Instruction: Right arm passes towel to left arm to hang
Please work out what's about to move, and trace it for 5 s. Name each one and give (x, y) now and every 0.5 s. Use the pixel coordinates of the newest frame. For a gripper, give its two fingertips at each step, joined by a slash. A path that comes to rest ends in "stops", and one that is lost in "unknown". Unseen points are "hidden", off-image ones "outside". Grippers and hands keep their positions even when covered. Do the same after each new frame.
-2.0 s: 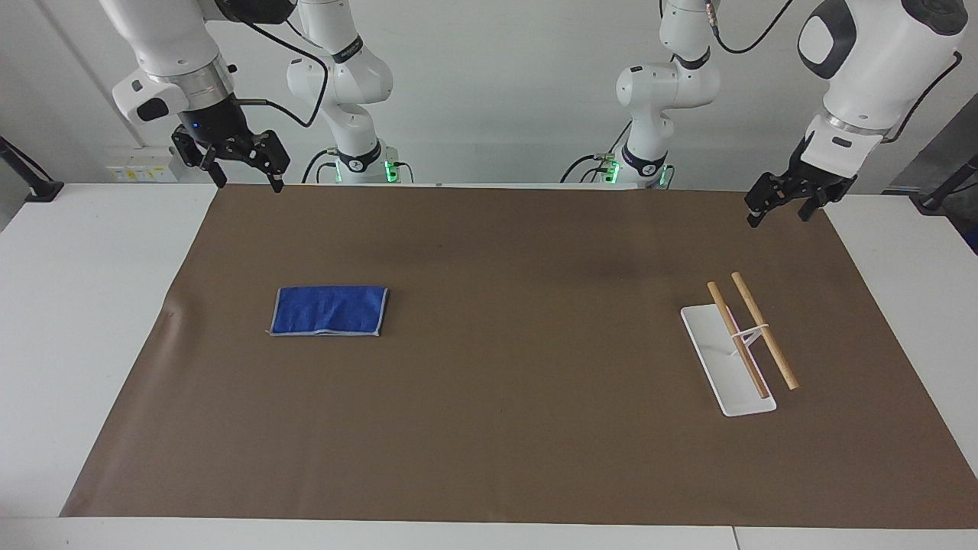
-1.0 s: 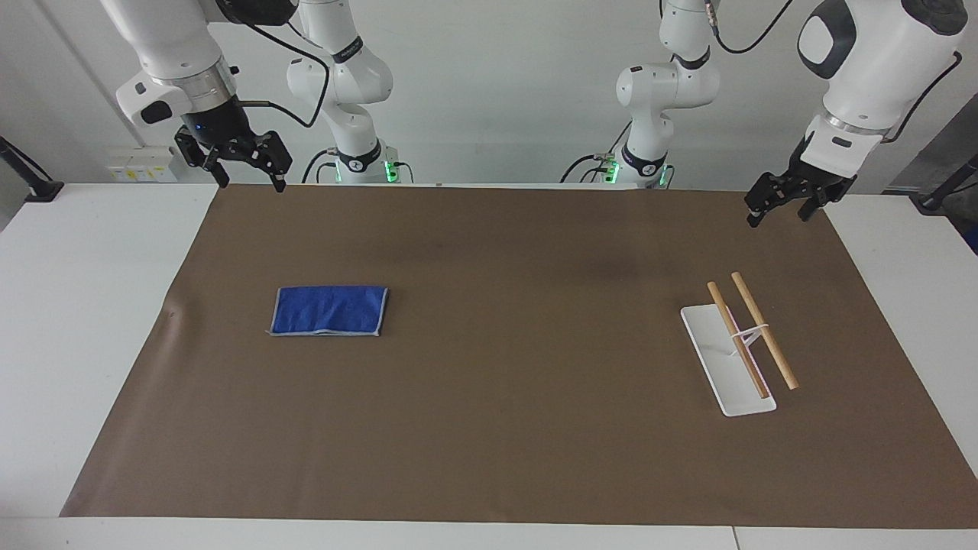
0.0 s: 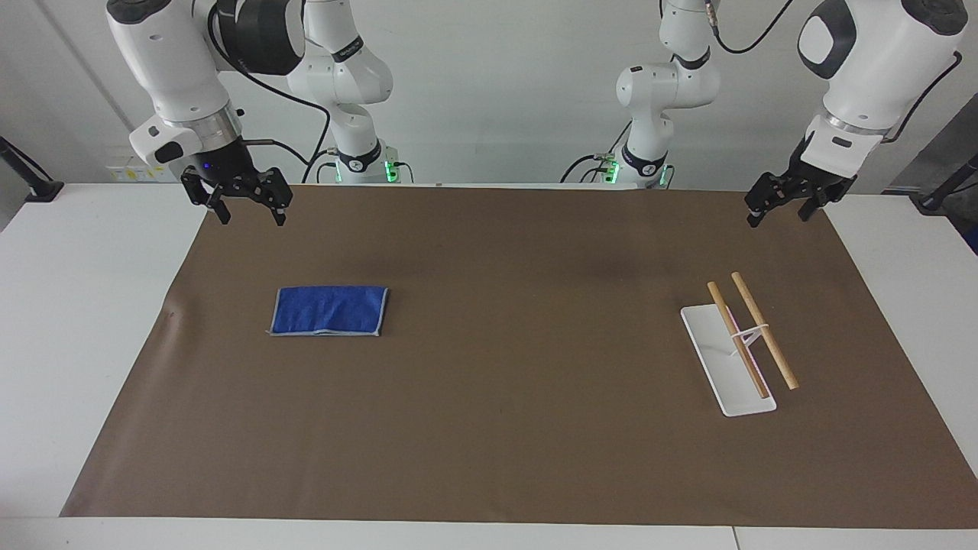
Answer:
blue towel: (329, 310) (329, 310) (329, 310) (330, 311) (335, 313) (340, 314) (381, 313) (453, 306) (509, 301) (540, 294) (557, 286)
robot's left gripper: (755, 223)/(802, 218) (755, 223)/(802, 218) (755, 223)/(802, 218) (755, 223)/(802, 217) (755, 223)/(802, 218) (755, 223)/(802, 217) (755, 223)/(802, 217) (755, 223)/(802, 217) (755, 223)/(802, 217) (741, 218)/(789, 213) (663, 239)/(686, 227)
robot's right gripper: (228, 221)/(279, 223) (259, 287)/(305, 286) (288, 315)/(330, 313) (297, 313)/(330, 312) (315, 313)/(317, 313) (319, 309)/(321, 309) (361, 305)/(363, 305) (431, 300)/(432, 300) (485, 295)/(485, 296) (516, 289)/(516, 290) (531, 282)/(531, 283)

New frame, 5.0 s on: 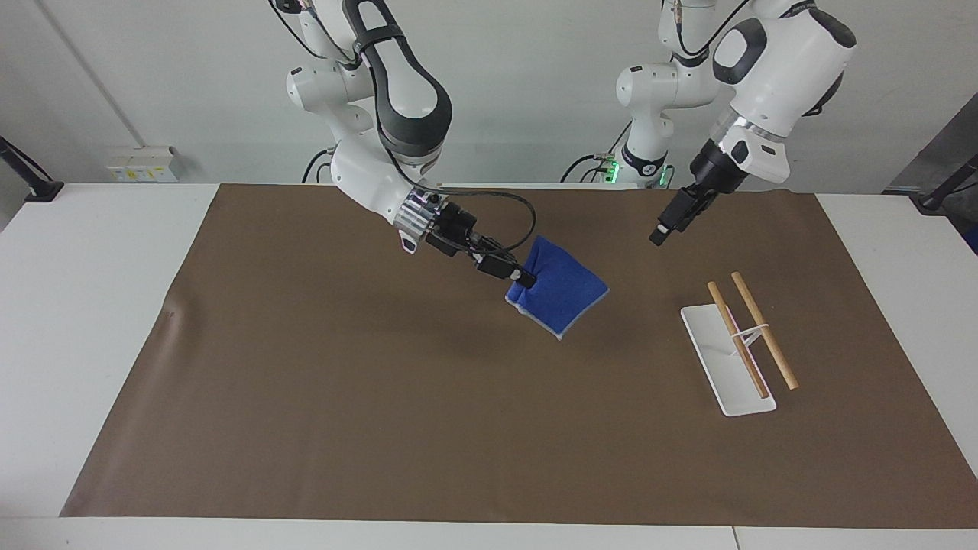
blue towel: (558, 286) (562, 283) (569, 280) (569, 281) (570, 282) (570, 283) (583, 290) (615, 307) (676, 321) (704, 335) (714, 343)
robot's left gripper: (659, 241)/(680, 229) (622, 266)/(610, 248) (612, 301)/(592, 280) (610, 303)/(598, 289) (604, 303)/(603, 297) (593, 299)/(594, 298) (605, 300)/(605, 300) (615, 302)/(616, 302) (686, 325)/(686, 325) (734, 339)/(735, 339) (730, 350)/(731, 350)
robot's right gripper: (531, 282)/(531, 283) (536, 279)/(536, 280) (541, 276)/(541, 277) (542, 276)/(542, 276) (542, 276)/(542, 276) (542, 276)/(542, 276) (534, 279)/(534, 283) (468, 307)/(493, 305) (360, 323)/(405, 322) (285, 256)/(336, 262) (230, 196)/(282, 207)

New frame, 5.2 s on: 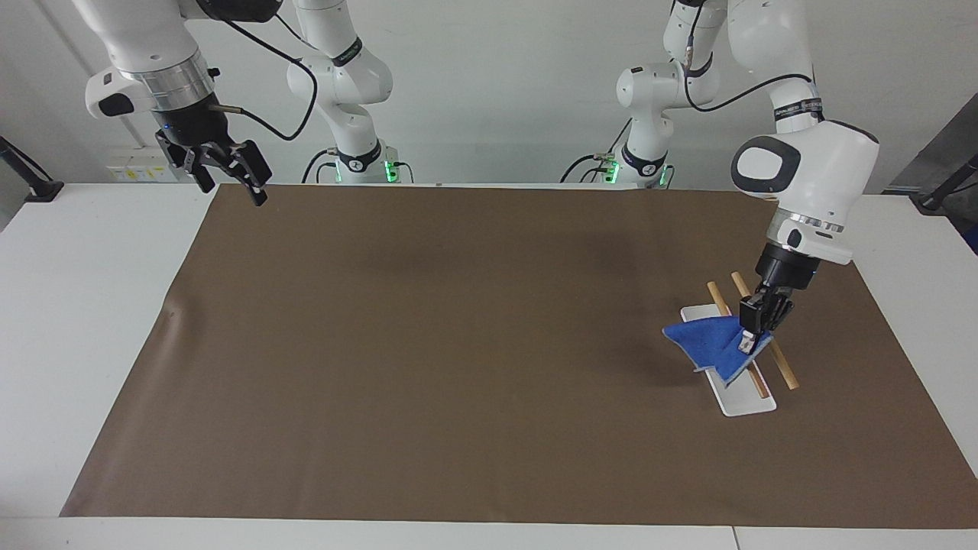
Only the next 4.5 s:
blue towel: (718, 345) (754, 342) (773, 339) (775, 333) (758, 332) (744, 333) stops
robot's left gripper: (745, 352)/(746, 352) (791, 353)/(792, 353) (828, 350)/(828, 349) (832, 340)/(832, 340) (805, 330)/(806, 330) (787, 330)/(792, 326) (783, 329)/(803, 319) (783, 289)/(819, 281) (772, 245)/(813, 237) (757, 212)/(802, 207)

